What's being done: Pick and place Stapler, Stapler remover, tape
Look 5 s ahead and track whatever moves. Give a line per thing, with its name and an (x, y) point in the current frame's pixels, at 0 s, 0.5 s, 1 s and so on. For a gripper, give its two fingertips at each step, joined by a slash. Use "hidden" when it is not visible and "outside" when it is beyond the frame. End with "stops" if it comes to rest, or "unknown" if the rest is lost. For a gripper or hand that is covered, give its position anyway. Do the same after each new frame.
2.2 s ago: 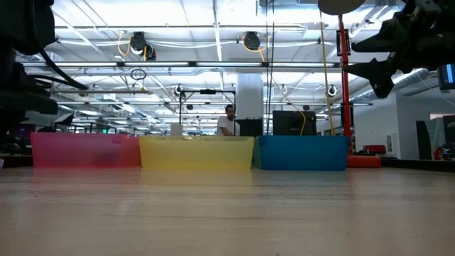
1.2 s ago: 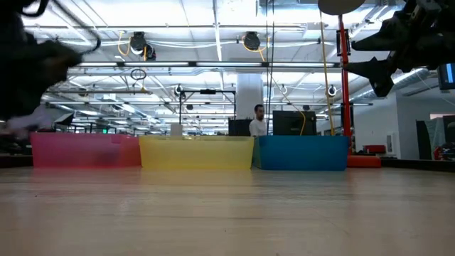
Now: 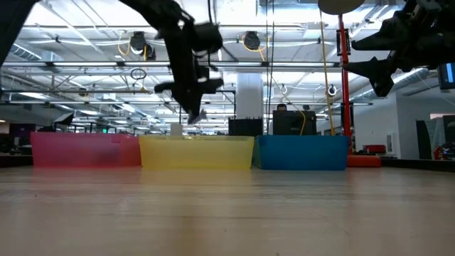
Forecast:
robot's left gripper: (194, 113)/(197, 113) (182, 147)/(185, 148) (178, 156)/(186, 158) (181, 130)/(194, 129) (186, 63)/(197, 55) (187, 15)/outside (156, 49)/(160, 30) (125, 60)/(126, 41) (119, 68)/(119, 51) stops
robot's right gripper: (349, 49)/(343, 68) (349, 49)/(343, 68) (349, 49)/(343, 68) (349, 48)/(344, 68) (348, 47)/(344, 68) (356, 16)/(344, 38) (350, 0)/(339, 22) (373, 51)/(368, 69) (450, 88)/outside outside outside

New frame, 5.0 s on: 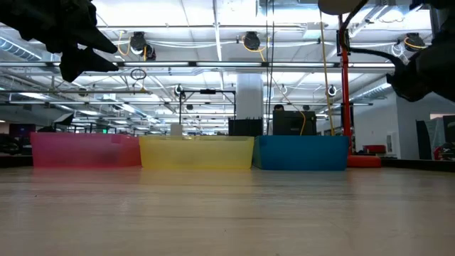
small gray stapler: hidden hidden hidden (449, 153) (269, 41) (234, 59) (219, 99) (224, 133) (220, 145) (218, 152) (209, 155)
robot's left gripper: (119, 69)/(119, 52) (119, 69)/(119, 52) (119, 69)/(119, 52) (116, 72)/(116, 56) (113, 70)/(109, 53) (106, 53)/(97, 35) (97, 52)/(88, 35) (91, 55)/(82, 39) (92, 54)/(83, 39) (92, 54)/(83, 39) (95, 47)/(84, 29)
robot's right gripper: outside outside outside (440, 161)/(445, 164) (259, 36)/(261, 41) (224, 44)/(225, 47) (208, 91)/(210, 92) (212, 125)/(215, 127) (217, 136)/(220, 137) (218, 138)/(225, 141) (215, 137)/(224, 142)

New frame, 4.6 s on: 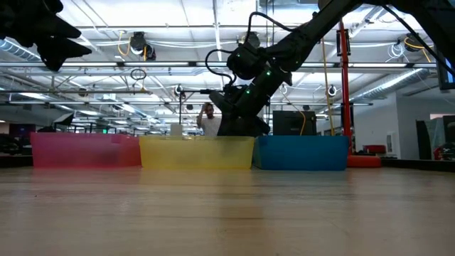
small gray stapler: (218, 153) (207, 156) stops
robot's left gripper: (92, 53)/(83, 38) (98, 49)/(86, 30) (102, 57)/(87, 37) (102, 59)/(87, 40) (102, 72)/(89, 55) (104, 67)/(90, 51) (105, 61)/(91, 46) (107, 62)/(94, 48) (107, 61)/(94, 49) (109, 70)/(96, 58) (109, 71)/(97, 56)
robot's right gripper: (218, 138)/(225, 141) (214, 136)/(225, 142) (213, 111)/(223, 119) (231, 73)/(238, 81) (294, 57)/(296, 69) (332, 56)/(332, 69) (354, 74)/(352, 86) (358, 76)/(354, 87) (358, 75)/(355, 86) (350, 86)/(349, 96) (351, 90)/(349, 98)

